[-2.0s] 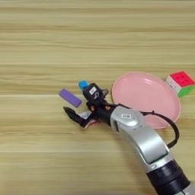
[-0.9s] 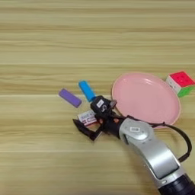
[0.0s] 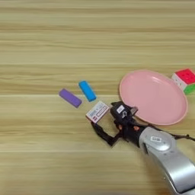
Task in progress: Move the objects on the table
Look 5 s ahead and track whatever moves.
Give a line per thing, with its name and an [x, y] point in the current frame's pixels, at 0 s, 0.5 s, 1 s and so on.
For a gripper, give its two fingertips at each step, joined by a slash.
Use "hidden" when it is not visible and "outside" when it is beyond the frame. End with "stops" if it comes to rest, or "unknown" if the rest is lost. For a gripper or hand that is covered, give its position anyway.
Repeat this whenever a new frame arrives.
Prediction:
small white and red box: [98, 112] [103, 104] [107, 99] stops
pink plate: [154, 97] [159, 94] [165, 91] [165, 91] [165, 91] [165, 91] [165, 91] [165, 93] [166, 98] [168, 102] [170, 100]
Rubik's cube: [186, 81] [190, 79] [193, 77] [193, 77] [193, 77] [193, 77] [193, 77] [193, 77] [193, 77] [192, 76] [190, 74]
robot gripper: [91, 122]/[112, 103] [96, 113]/[117, 97] [103, 108]/[126, 94] [89, 109]/[112, 95] [98, 103]/[124, 91] [152, 81]/[180, 79] [176, 75]/[193, 77] [183, 75]/[193, 78] [182, 72]/[193, 75] [182, 70]/[193, 73] [182, 73]/[193, 74]

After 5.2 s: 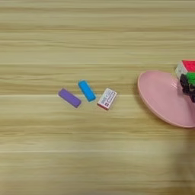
pink plate: [171, 99] [171, 100] [169, 104] stops
Rubik's cube: [189, 73] [190, 72] [191, 69] [193, 65] [193, 60] [193, 57] [191, 59] [183, 81] [176, 99] [175, 99] [174, 98]
robot gripper: [183, 74]/[193, 74] [183, 74]/[193, 74] [186, 68]/[193, 68] [189, 62]/[193, 63] [191, 57]/[193, 58] [192, 54]/[193, 54] [186, 56]/[193, 55] [176, 78]/[192, 76] [168, 95]/[190, 92] [166, 95]/[191, 92] [163, 95]/[191, 91]

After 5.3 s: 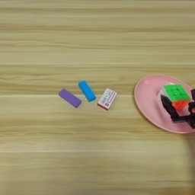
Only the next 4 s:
pink plate: [169, 104] [169, 104] [169, 104] [169, 104] [169, 104] [162, 96] [158, 86] [158, 83] [158, 83]
Rubik's cube: [174, 98] [174, 98] [174, 98] [174, 98] [174, 98] [166, 91] [161, 80] [160, 77] [160, 77]
robot gripper: [161, 94]/[192, 90] [173, 104]/[193, 100] [185, 113]/[193, 110] [189, 126]/[193, 120] [180, 143]/[193, 132] [167, 128]/[191, 119] [164, 110]/[191, 106] [156, 125]/[183, 116] [128, 123]/[153, 111]

